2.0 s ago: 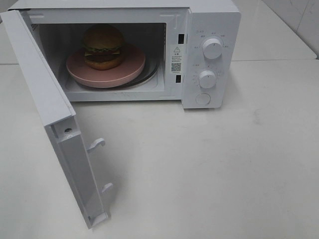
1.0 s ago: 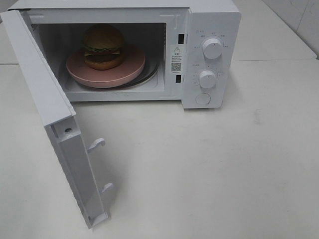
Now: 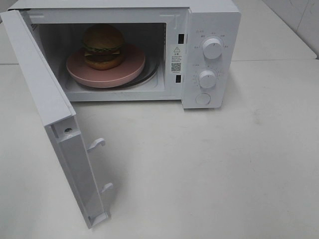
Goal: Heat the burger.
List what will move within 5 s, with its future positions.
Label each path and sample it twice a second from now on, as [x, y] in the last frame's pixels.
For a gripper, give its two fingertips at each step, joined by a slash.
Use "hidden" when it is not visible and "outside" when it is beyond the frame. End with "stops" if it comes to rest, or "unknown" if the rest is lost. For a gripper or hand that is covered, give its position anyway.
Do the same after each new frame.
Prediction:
white microwave door: [54, 113] [54, 113] [54, 113] [54, 113] [54, 113] [67, 107] [93, 87] [103, 68] [104, 62] stops
left gripper: outside outside outside outside outside [29, 88]/[31, 92] [73, 77]/[76, 81] [113, 55]/[116, 58] [141, 50]/[144, 54] [150, 51]/[153, 54] [151, 44]/[155, 48]

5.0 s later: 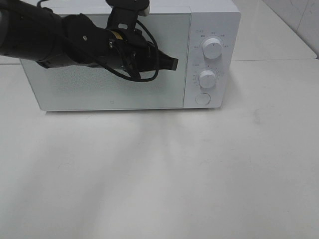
left gripper: [151, 44]/[155, 48] [159, 75]/[162, 79] outside outside outside outside outside outside outside outside outside

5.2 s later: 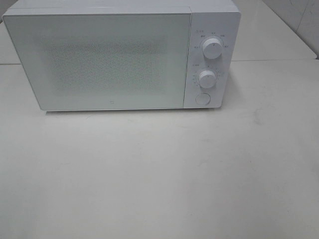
right gripper: outside outside [291, 51]/[296, 44] [276, 64]/[313, 63] [243, 92]/[286, 92] [228, 91]/[267, 92] [212, 85]/[246, 86] [196, 78]/[229, 78] [190, 76]/[223, 76] [190, 79]/[222, 79] [189, 79]/[222, 80]

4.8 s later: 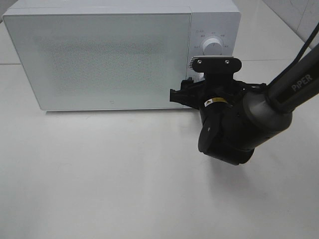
right gripper: [189, 81]/[222, 81] [189, 77]/[222, 77] [198, 77]/[216, 79] [199, 76]/[216, 79] [199, 75]/[215, 81] [202, 72]/[213, 84] [206, 71]/[209, 86] [208, 71]/[207, 86] [210, 72]/[204, 86] [210, 71]/[204, 88] [211, 73]/[210, 97]

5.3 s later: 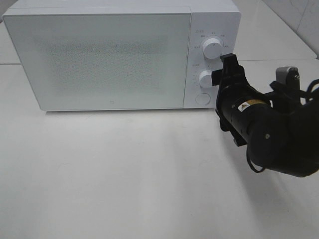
right gripper: [214, 76]/[219, 108] [198, 95]/[203, 91] [184, 167]/[185, 161] [219, 201]/[218, 194] [296, 220]/[296, 215] outside outside outside outside outside outside

